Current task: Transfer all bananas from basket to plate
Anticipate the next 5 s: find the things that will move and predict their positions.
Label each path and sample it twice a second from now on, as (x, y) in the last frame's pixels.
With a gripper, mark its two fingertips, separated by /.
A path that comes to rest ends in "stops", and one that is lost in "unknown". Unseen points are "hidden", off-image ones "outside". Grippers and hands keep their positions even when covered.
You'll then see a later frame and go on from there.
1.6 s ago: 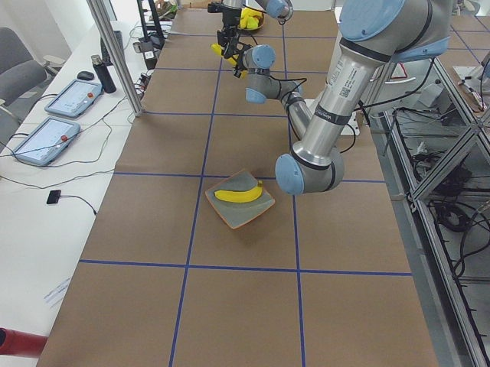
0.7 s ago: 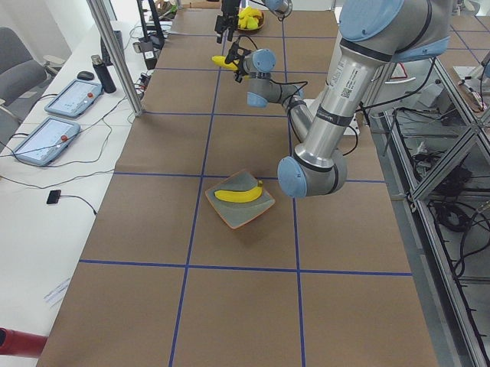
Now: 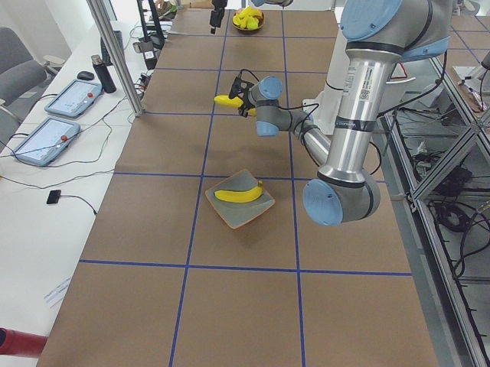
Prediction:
yellow banana: (234, 103) (232, 129) (230, 154) (229, 177) (228, 190) (231, 192) (233, 193) (235, 195) (237, 198) (238, 200) (240, 202)
robot's left gripper: (240, 110)/(243, 102) (243, 138)/(245, 130) (242, 163)/(241, 154) (236, 181)/(235, 171) (230, 197)/(229, 187) (230, 198)/(229, 188) (239, 194)/(238, 184) (243, 198)/(243, 188) (244, 200)/(244, 190) (244, 203)/(243, 188) (242, 202)/(243, 180)
robot's right gripper: (214, 34)/(219, 28) (217, 22)/(218, 14) (219, 16)/(218, 8) stops

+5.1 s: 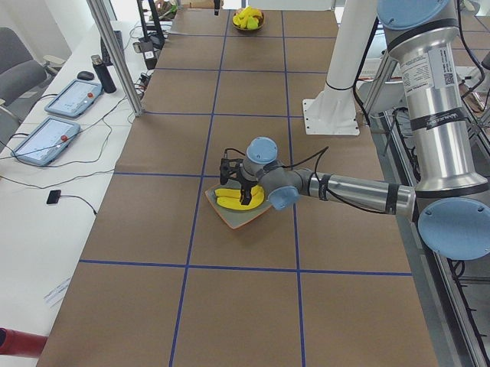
robot's left gripper: (242, 200)/(243, 178) (240, 191)/(241, 170) stops
robot's right gripper: (218, 16)/(218, 8) (222, 11)/(221, 3) (235, 5)/outside (245, 8)/(241, 2) (252, 13)/(248, 8) (256, 15)/(252, 10) (254, 15)/(248, 11) (257, 16)/(252, 12) (258, 17)/(253, 13) (256, 16)/(253, 14) (253, 14)/(251, 12)

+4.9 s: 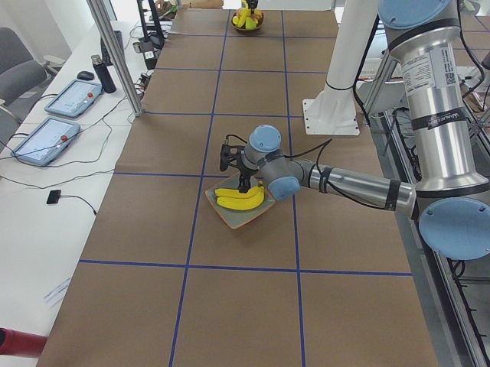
yellow banana: (246, 9) (236, 5) (227, 2) (221, 6) (214, 10) (212, 22) (211, 40) hidden hidden hidden hidden
robot's left gripper: (240, 188)/(242, 166) (240, 188)/(242, 166) (239, 185)/(241, 163) (227, 156)/(232, 135) (225, 118)/(229, 97) (229, 92)/(228, 70) (228, 76)/(224, 54) (227, 73)/(223, 52) (226, 74)/(222, 53) stops
robot's right gripper: (254, 15)/(251, 13) (249, 5)/(247, 3) outside outside (221, 7)/(218, 5) (219, 19)/(217, 18) (221, 40)/(220, 39) (233, 57)/(232, 56) (239, 65)/(238, 64) (243, 68)/(241, 67) (244, 68)/(242, 67)

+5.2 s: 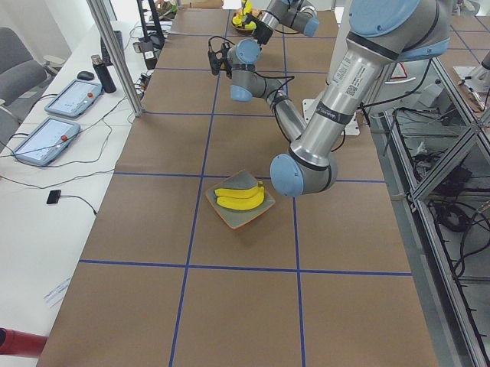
robot's left gripper: (225, 69)/(223, 59) (225, 68)/(223, 59) (225, 69)/(223, 60) (226, 75)/(224, 66) (228, 100)/(225, 91) (229, 142)/(227, 133) (226, 169)/(222, 161) (225, 183)/(220, 176) (229, 186)/(224, 177) (231, 186)/(225, 170) (236, 160)/(232, 143)
robot's right gripper: (244, 68)/(242, 67) (247, 66)/(243, 64) (247, 61)/(242, 59) (229, 48)/(226, 46) (214, 36)/(211, 31) (215, 23)/(211, 18) (215, 20)/(210, 14) (215, 20)/(210, 14) (215, 20)/(210, 14) (215, 20)/(210, 14) (217, 15)/(212, 9)

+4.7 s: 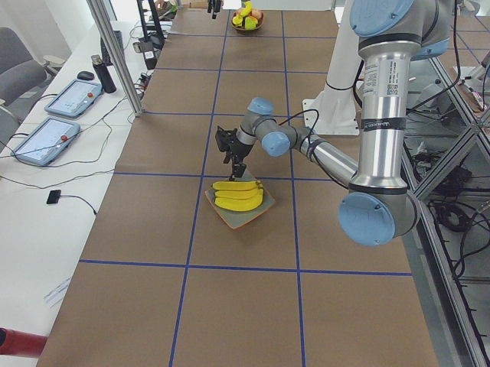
yellow banana: (245, 10) (245, 10) (245, 10) (245, 10) (245, 10) (245, 10) (245, 10) (245, 10) (244, 10) (240, 9) (234, 7)
robot's left gripper: (231, 179)/(226, 163) (236, 153)/(234, 136) (236, 148)/(234, 130) stops
robot's right gripper: (215, 20)/(211, 14) (220, 12)/(214, 6) (232, 7)/(224, 1) (246, 9)/(237, 5) (253, 10)/(244, 5) (253, 11)/(244, 5) (253, 12)/(244, 7) (252, 15)/(245, 9) (252, 16)/(245, 11) (249, 16)/(245, 13) (243, 13)/(240, 11)

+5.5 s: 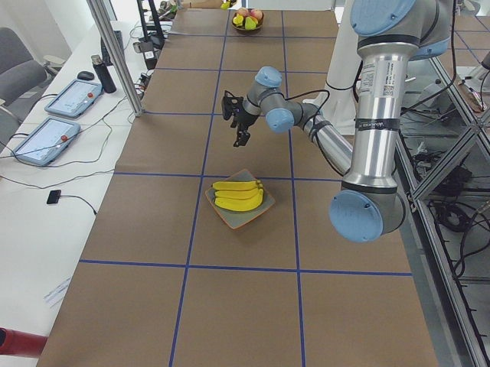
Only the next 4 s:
yellow banana: (227, 4) (222, 12) (216, 19) (213, 27) (217, 36) (222, 45) (226, 51) (229, 51) (231, 51)
robot's left gripper: (235, 146)/(233, 128) (236, 145)/(234, 127) (234, 136)/(232, 118) (235, 111)/(235, 92) (241, 80)/(244, 60) (242, 68)/(246, 47) (242, 67)/(246, 46) (242, 66)/(246, 45) (242, 62)/(245, 46)
robot's right gripper: (233, 9)/(229, 6) (217, 9)/(215, 6) (210, 21)/(209, 18) (209, 30)/(210, 29) (211, 36)/(214, 36) (215, 47)/(218, 48) (219, 52)/(222, 53) (222, 52)/(226, 54) (226, 52)/(229, 54)

